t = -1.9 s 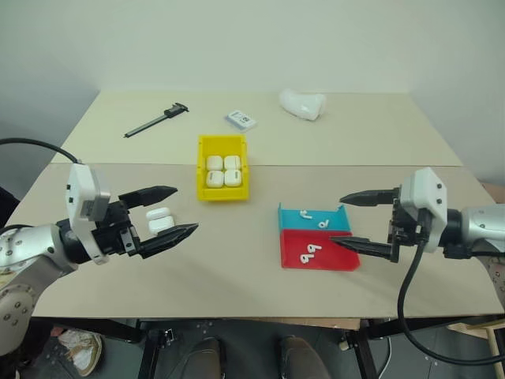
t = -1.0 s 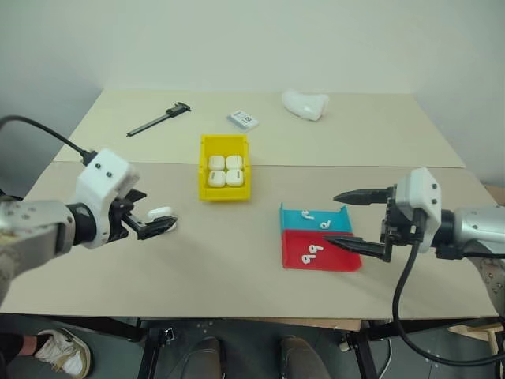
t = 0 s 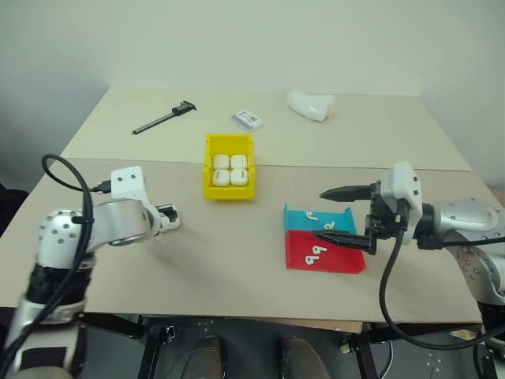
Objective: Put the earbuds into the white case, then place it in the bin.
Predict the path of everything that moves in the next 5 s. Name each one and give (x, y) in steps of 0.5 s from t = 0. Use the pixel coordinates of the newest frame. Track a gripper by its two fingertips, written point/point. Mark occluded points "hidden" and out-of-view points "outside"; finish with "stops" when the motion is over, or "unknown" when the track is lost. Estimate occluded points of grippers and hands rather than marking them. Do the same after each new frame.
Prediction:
white earbud charging case: (166, 220) (166, 220) (166, 220) (166, 220) (166, 220) (166, 220) (168, 219) (140, 186) (160, 195) (167, 210) (171, 226)
left gripper: (142, 213)/(175, 216) (144, 223)/(181, 216) (140, 225)/(180, 216) (145, 226)/(186, 217) (147, 225)/(187, 218) (148, 224)/(187, 217) (155, 224)/(183, 219) (131, 191)/(159, 190) (157, 188)/(173, 209) (162, 203)/(174, 227) (161, 223)/(172, 245)
right gripper: (320, 196)/(311, 231) (321, 193)/(312, 230) (322, 195)/(313, 231) (322, 195)/(313, 231) (323, 196)/(314, 231) (324, 196)/(315, 231) (324, 196)/(314, 232) (325, 197)/(316, 231) (323, 204)/(311, 241) (317, 207)/(305, 244) (311, 209)/(298, 246)

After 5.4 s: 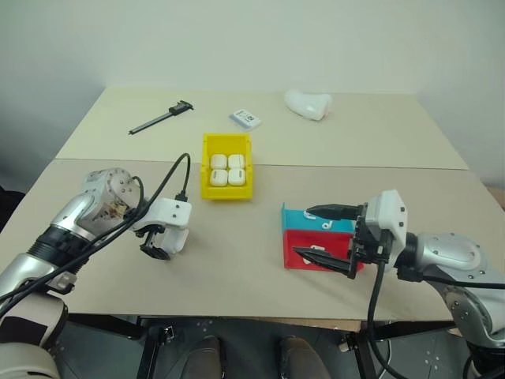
white earbud charging case: (174, 239) (175, 240) (203, 174) (239, 153) (246, 162) (243, 168) (250, 174) (252, 176) stops
left gripper: (161, 238)/(170, 259) (164, 236)/(172, 256) (200, 170)/(213, 193) (239, 147)/(257, 176) (245, 155)/(264, 185) (242, 160)/(261, 190) (249, 166)/(267, 197) (251, 168)/(270, 199) stops
right gripper: (305, 210)/(292, 248) (305, 211)/(291, 249) (320, 194)/(309, 233) (316, 184)/(312, 211) (307, 190)/(306, 207) (313, 206)/(315, 223) (312, 231)/(314, 246) (311, 237)/(311, 252) (311, 239)/(312, 253) (312, 242)/(313, 253) (312, 245)/(313, 252)

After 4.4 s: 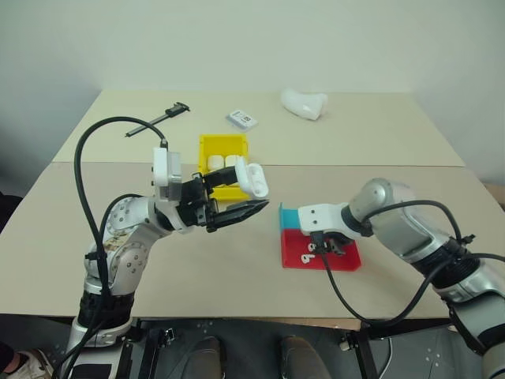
white earbud charging case: (252, 178) (251, 178) (254, 178) (266, 176) (279, 174) (278, 176) (278, 177) (269, 169) (250, 158) (246, 160) (246, 162)
white earbud: (315, 248) (315, 248) (314, 238) (309, 184) (304, 130) (283, 159) (282, 162) (275, 161) (254, 150) (250, 151) (250, 153)
left gripper: (251, 171)/(269, 201) (250, 171)/(269, 201) (253, 170)/(271, 201) (266, 168)/(282, 201) (279, 166)/(294, 201) (278, 169)/(292, 203) (278, 169)/(293, 203) (269, 162)/(284, 195) (250, 152)/(267, 183) (246, 153)/(265, 185) (246, 155)/(266, 186)
right gripper: (312, 241)/(312, 253) (312, 244)/(313, 252) (311, 235)/(312, 241) (307, 178)/(304, 185) (304, 122)/(296, 130) (285, 150)/(276, 160) (286, 150)/(274, 166) (304, 139)/(282, 173) (313, 156)/(300, 180) (302, 200)/(301, 214) (303, 207)/(304, 220)

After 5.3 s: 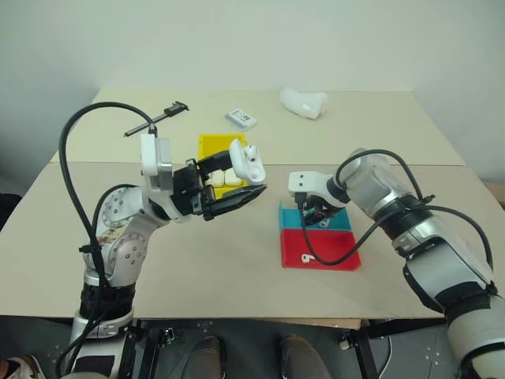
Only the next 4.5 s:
white earbud charging case: (248, 162) (245, 165) (246, 165) (268, 162) (277, 160) (277, 165) (284, 179) (289, 184) (249, 148) (228, 157)
white earbud: (252, 153) (249, 156) (250, 156) (272, 154) (282, 152) (282, 156) (286, 172) hidden hidden hidden
white earbud: (306, 215) hidden (308, 185) (312, 141) (283, 163) (284, 170) (290, 187) hidden hidden hidden
left gripper: (248, 155)/(267, 186) (245, 158)/(265, 189) (246, 158)/(266, 189) (268, 156)/(285, 186) (277, 154)/(293, 183) (277, 158)/(293, 187) (282, 171)/(296, 199) (286, 175)/(300, 202) (237, 144)/(261, 158) (215, 141)/(244, 147)
right gripper: (304, 210)/(305, 223) (305, 214)/(305, 220) (308, 182)/(305, 187) (315, 130)/(309, 138) (286, 151)/(278, 161) (289, 154)/(280, 170) (296, 156)/(293, 161) (283, 177)/(281, 180) (298, 175)/(297, 178) (297, 179)/(296, 182)

